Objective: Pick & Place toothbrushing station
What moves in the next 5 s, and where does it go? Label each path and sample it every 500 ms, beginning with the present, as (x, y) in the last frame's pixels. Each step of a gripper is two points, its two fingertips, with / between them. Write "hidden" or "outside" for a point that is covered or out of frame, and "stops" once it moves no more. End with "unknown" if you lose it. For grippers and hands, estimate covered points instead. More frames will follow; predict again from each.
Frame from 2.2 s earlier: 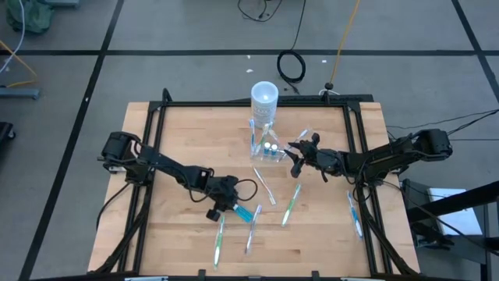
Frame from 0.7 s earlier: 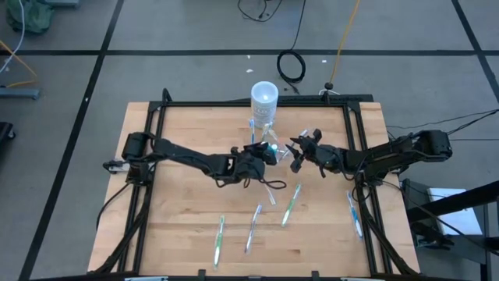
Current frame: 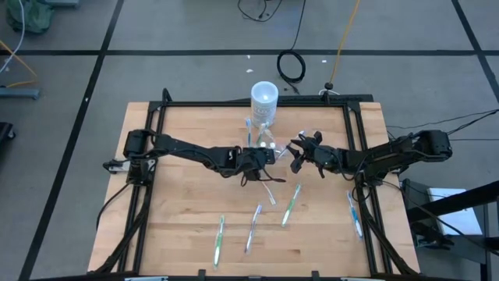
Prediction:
robot's left gripper: (267, 149)/(260, 149) (271, 149)/(264, 152) (245, 125)/(245, 135) (239, 117)/(240, 127) (240, 116)/(241, 126) (238, 122)/(239, 132) (237, 123)/(239, 132) (237, 123)/(239, 132) (238, 122)/(239, 131) (243, 117)/(245, 126) (245, 115)/(247, 125)
robot's right gripper: (287, 146)/(291, 141) (284, 150)/(288, 145) (279, 164)/(281, 158) (281, 180)/(282, 176) (310, 197)/(313, 195) (343, 209)/(345, 207) (350, 205)/(354, 204) stops

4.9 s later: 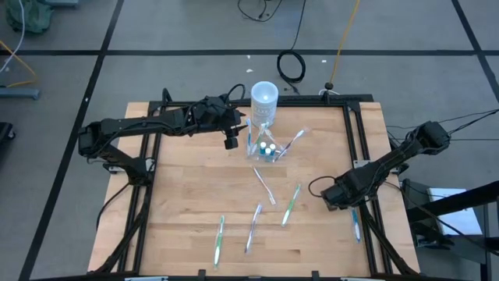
blue and white toothbrush: (355, 217) (355, 217) (355, 217) (351, 222) (320, 211) (297, 183) (284, 151) (281, 143) (278, 140) stops
robot's right gripper: (349, 205)/(354, 204) (356, 209)/(362, 208) (353, 208)/(359, 208) (348, 213)/(349, 213) (316, 202)/(316, 202) (293, 173)/(293, 173) (284, 133)/(284, 133) (285, 137)/(285, 137) (282, 132)/(282, 132) stops

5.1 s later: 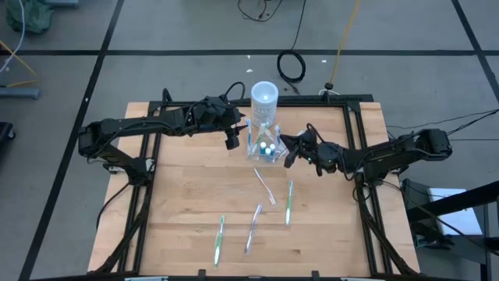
green and white toothbrush: (219, 241) (219, 241) (219, 241) (219, 241) (219, 241) (219, 241) (220, 241) (220, 241) (229, 207) (246, 150) (252, 140)
robot's left gripper: (244, 116)/(247, 125) (244, 116)/(247, 125) (239, 124)/(241, 134) (229, 149)/(230, 159) (217, 179)/(221, 186) (223, 216)/(225, 225) (217, 223)/(222, 230) (221, 220)/(225, 224) (238, 204)/(239, 205) (248, 135)/(249, 135) (257, 125)/(257, 125)
robot's right gripper: (281, 135)/(281, 135) (284, 144)/(284, 144) (283, 148)/(283, 147) (281, 149)/(285, 145) (284, 145)/(287, 140) (283, 145)/(286, 140) (279, 158)/(281, 153) stops

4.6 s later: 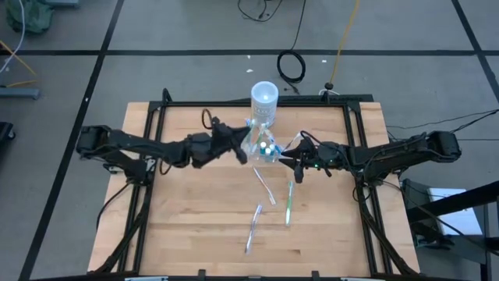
robot's left gripper: (250, 128)/(251, 128) (257, 127)/(257, 127) (253, 135)/(254, 136) (251, 134)/(252, 136) (245, 131)/(252, 140) (246, 133)/(252, 143) (246, 133)/(252, 143) (244, 136)/(249, 146) stops
robot's right gripper: (279, 159)/(281, 154) (279, 159)/(281, 154) (280, 160)/(282, 155) (286, 165)/(288, 161) (292, 179)/(294, 176) (275, 188)/(276, 184) (275, 183)/(277, 177) (288, 197)/(292, 192) (290, 191)/(295, 187) (284, 194)/(289, 191) (286, 193)/(287, 192)

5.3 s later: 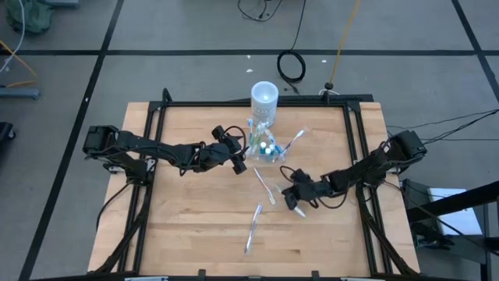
green and white toothbrush: (290, 201) (283, 158) (278, 136) (278, 138) (280, 146) stops
robot's right gripper: (282, 193)/(282, 193) (281, 153)/(281, 153) (278, 130)/(278, 130) (277, 133)/(277, 133) (281, 144)/(281, 144) (284, 147)/(284, 147) (283, 149)/(284, 148) (281, 153)/(285, 148) (286, 157)/(291, 150) (286, 168)/(290, 161) (286, 182)/(287, 175)

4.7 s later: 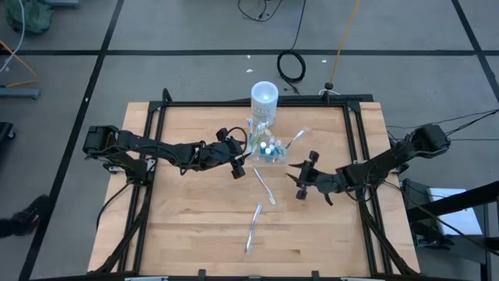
purple and white toothbrush: (253, 229) (253, 229) (253, 229) (253, 229) (253, 229) (253, 229) (253, 229) (253, 229) (253, 227) (253, 224) (251, 219)
robot's left gripper: (246, 143)/(250, 153) (246, 143)/(250, 153) (246, 144)/(251, 153) (247, 147)/(252, 155) (248, 154)/(254, 162) (249, 171)/(254, 179) (245, 206)/(249, 215) (249, 213)/(253, 220) (253, 209)/(256, 218) (253, 205)/(255, 215) (252, 206)/(253, 209)

